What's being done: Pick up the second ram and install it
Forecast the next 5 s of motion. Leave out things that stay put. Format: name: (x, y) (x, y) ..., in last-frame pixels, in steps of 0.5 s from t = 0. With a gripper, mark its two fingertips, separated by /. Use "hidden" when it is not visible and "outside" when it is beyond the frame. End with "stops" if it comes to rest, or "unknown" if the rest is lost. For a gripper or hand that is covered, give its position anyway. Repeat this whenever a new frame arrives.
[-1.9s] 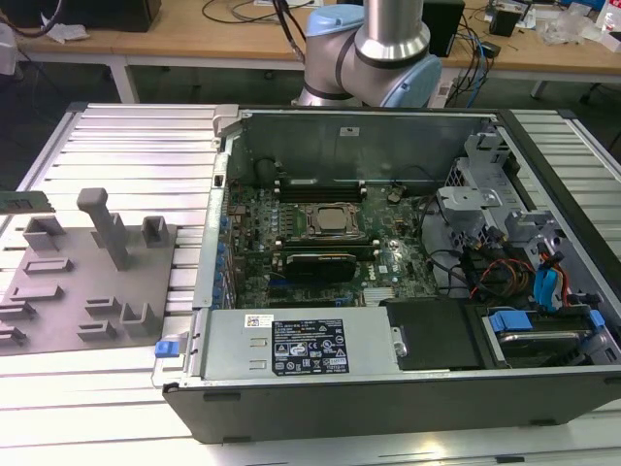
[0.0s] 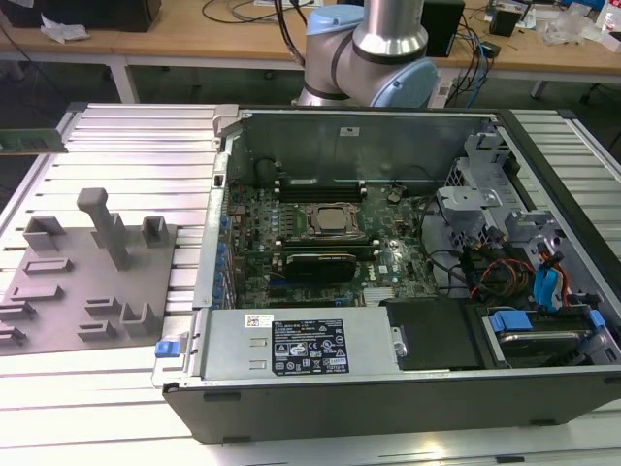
green RAM stick: (2, 141) (2, 129) (2, 121) (2, 118) (4, 118) (19, 118) (39, 118) (58, 119) (78, 119) (92, 119) (107, 119)
black robot gripper: outside outside outside outside outside outside (34, 124)/(36, 118) (54, 124)/(56, 118) (74, 124)/(75, 118) (88, 124)/(89, 118) (103, 123)/(104, 118)

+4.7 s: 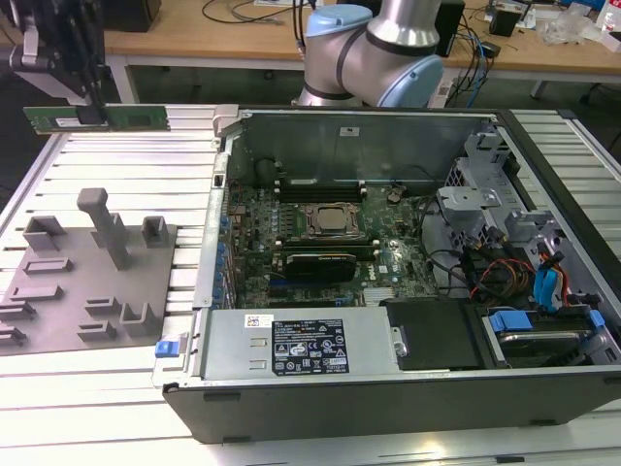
green RAM stick: (97, 119) (113, 118) (130, 117) (146, 115) (163, 114) (177, 112) (190, 110) (203, 108) (216, 107) (226, 106) (234, 105)
black robot gripper: (93, 124)/(94, 118) (110, 123)/(111, 117) (126, 122)/(127, 116) (142, 120)/(143, 114) (159, 119)/(160, 113) (173, 117)/(174, 111) (186, 115)/(187, 109) (199, 113)/(200, 107) (212, 112)/(213, 106) (223, 110)/(224, 105) (231, 110)/(231, 104)

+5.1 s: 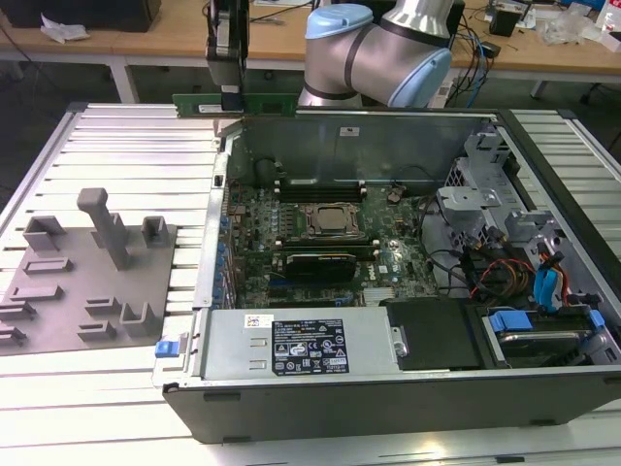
green RAM stick: (236, 105) (237, 106) (238, 108) (239, 110) (241, 114) (243, 117) (246, 120) (250, 123) (254, 126) (258, 129) (261, 132)
black robot gripper: (233, 110)/(233, 104) (234, 111)/(234, 105) (235, 112)/(235, 107) (236, 115)/(236, 109) (238, 119)/(238, 113) (240, 122)/(240, 116) (243, 125)/(243, 119) (247, 128)/(247, 122) (251, 131)/(251, 125) (255, 134)/(255, 128) (259, 136)/(259, 131)

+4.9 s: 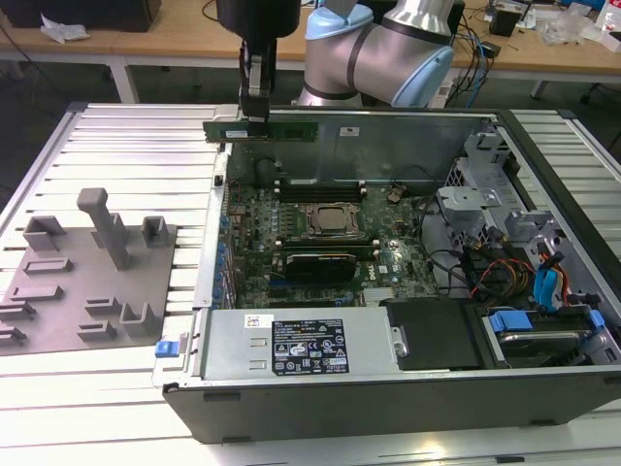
green RAM stick: (261, 131) (263, 134) (266, 136) (268, 139) (270, 141) (286, 145) (302, 145) (313, 146) (323, 147) (332, 148) (343, 150)
black robot gripper: (258, 136)/(258, 130) (260, 138)/(260, 133) (263, 141)/(263, 135) (265, 144)/(265, 138) (267, 146)/(267, 140) (284, 149)/(284, 143) (300, 149)/(300, 144) (312, 150)/(312, 145) (322, 152)/(322, 146) (331, 152)/(331, 146) (342, 154)/(342, 148)

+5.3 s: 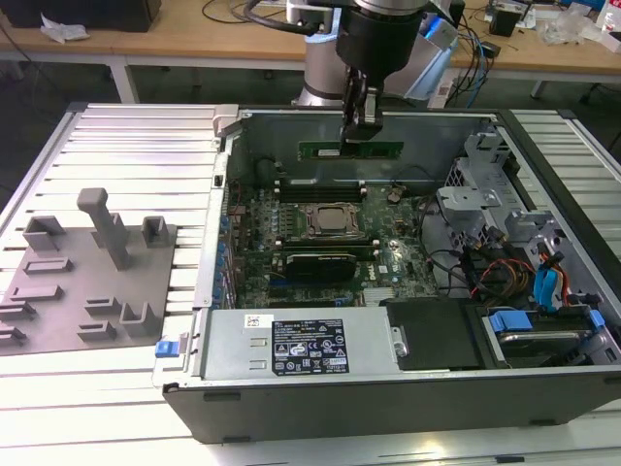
green RAM stick: (350, 150) (367, 152) (376, 155) (373, 158) (369, 161) (367, 164) (366, 168) (365, 172) (364, 176) (364, 180) (364, 184)
black robot gripper: (349, 154)/(349, 149) (366, 156)/(366, 150) (375, 159)/(375, 153) (371, 162)/(371, 156) (367, 166)/(367, 160) (365, 169)/(365, 163) (365, 173)/(365, 167) (364, 176)/(364, 171) (363, 180)/(363, 174) (363, 184)/(363, 178) (363, 188)/(363, 182)

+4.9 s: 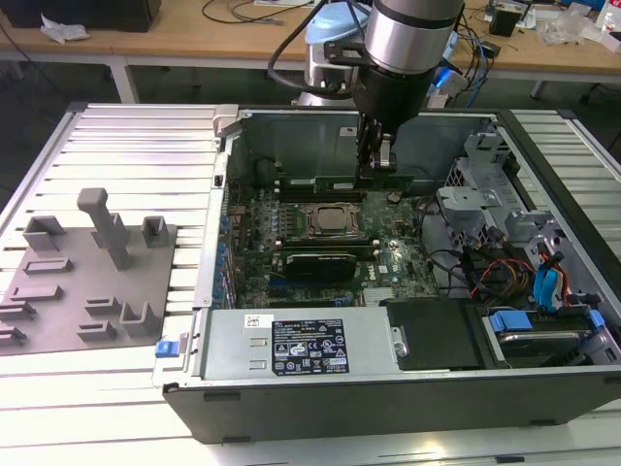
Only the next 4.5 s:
green RAM stick: (364, 183) (364, 184) (363, 186) (362, 189) (362, 192) (361, 195) (361, 198) (360, 200) (358, 203) (356, 205)
black robot gripper: (363, 187)/(363, 182) (363, 188)/(363, 182) (362, 190)/(362, 184) (361, 193)/(361, 187) (361, 196)/(361, 190) (360, 199)/(360, 193) (360, 202)/(360, 196) (359, 204)/(359, 198) (357, 207)/(357, 201) (355, 209)/(355, 203)

